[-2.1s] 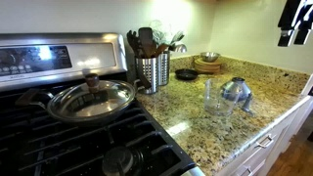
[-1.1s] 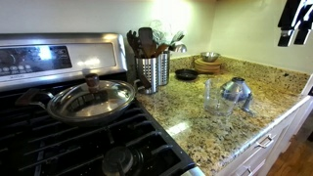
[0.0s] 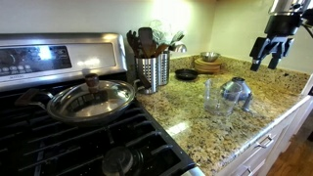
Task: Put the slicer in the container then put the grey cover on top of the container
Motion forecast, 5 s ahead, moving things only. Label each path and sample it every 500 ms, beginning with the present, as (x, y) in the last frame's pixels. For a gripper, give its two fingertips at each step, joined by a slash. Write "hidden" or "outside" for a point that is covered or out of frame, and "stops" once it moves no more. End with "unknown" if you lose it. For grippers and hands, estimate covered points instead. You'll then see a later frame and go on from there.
clear plastic container: (221, 97) (221, 97) (221, 97) (224, 99) (225, 102) stops
gripper: (270, 68)/(254, 71) (269, 70)/(253, 72) (262, 83)/(247, 86) (260, 87)/(245, 89) (259, 82)/(243, 85) (259, 81)/(244, 83) (261, 86)/(246, 89) (264, 92)/(248, 94) (261, 95)/(246, 96) (257, 97)/(247, 98) (256, 96)/(245, 98)

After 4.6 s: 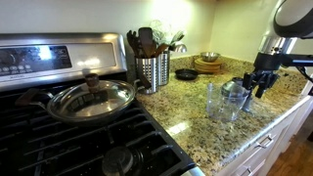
clear plastic container: (225, 102) (226, 102) (226, 102) (225, 102) (223, 102) (222, 101) (220, 101) stops
gripper: (257, 97)/(247, 98) (254, 96)/(245, 97) (250, 96)/(244, 97) (254, 93)/(244, 96) (256, 96)/(247, 99) (256, 96)/(246, 100) (254, 97)/(244, 100) (253, 97)/(243, 100) (257, 95)/(244, 98) (257, 96)/(247, 98) (254, 97)/(249, 98)

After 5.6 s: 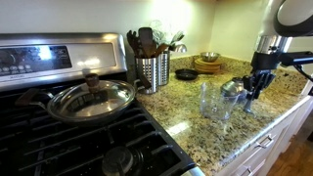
grey slicer blade: (248, 104) (248, 104) (253, 98) (263, 83) (261, 64) (249, 59) (235, 65) (226, 73) (223, 78) (222, 81) (222, 84)
gripper: (254, 98)/(249, 99) (252, 98)/(250, 98) (255, 95)/(253, 95) (268, 77)/(266, 78) (268, 55)/(266, 56) (253, 50)/(252, 51) (238, 57)/(236, 58) (229, 66)/(228, 67) (227, 71)/(226, 72) (224, 73)/(223, 74) (224, 78)/(223, 79)

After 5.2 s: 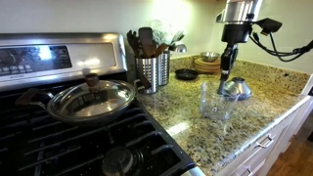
grey slicer blade: (222, 86) (221, 88) (218, 93) (217, 94) (217, 95) (218, 97) (217, 98) (216, 99) (216, 99) (219, 101) (223, 103)
clear plastic container: (218, 101) (218, 101) (218, 101) (218, 101) (218, 101) (218, 101) (218, 101) (218, 101) (218, 101) (221, 102) (225, 103)
gripper: (224, 79)/(224, 80) (224, 82)/(224, 83) (221, 87)/(221, 87) (219, 88)/(219, 89) (219, 88)/(219, 89) (220, 90)/(220, 91) stops

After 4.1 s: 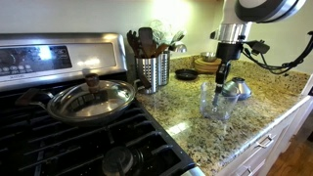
grey slicer blade: (216, 99) (220, 101) (224, 104) (227, 106) stops
clear plastic container: (218, 101) (222, 102) (227, 103) (230, 105) stops
gripper: (219, 91)/(218, 92) (219, 91)/(218, 92) (219, 91)/(218, 93) (232, 107)/(230, 114) (231, 99)/(229, 107) (233, 80)/(228, 89) (243, 65)/(234, 71) (250, 63)/(239, 67) (246, 66)/(234, 70) (246, 67)/(235, 71) (247, 73)/(236, 77)

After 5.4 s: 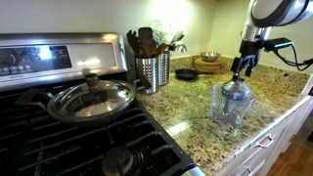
grey conical cover: (236, 89) (236, 89) (236, 89) (235, 89) (236, 85) (241, 74) (243, 66) (241, 66) (239, 73) (240, 79) (241, 85)
gripper: (247, 76)/(236, 80) (245, 77)/(234, 82) (243, 80)/(235, 83) (242, 80)/(235, 82) (242, 76)/(236, 79) (247, 65)/(241, 68) (250, 55)/(245, 59) (246, 53)/(244, 58) (242, 59)/(243, 65) (242, 65)/(245, 71) (243, 70)/(247, 76)

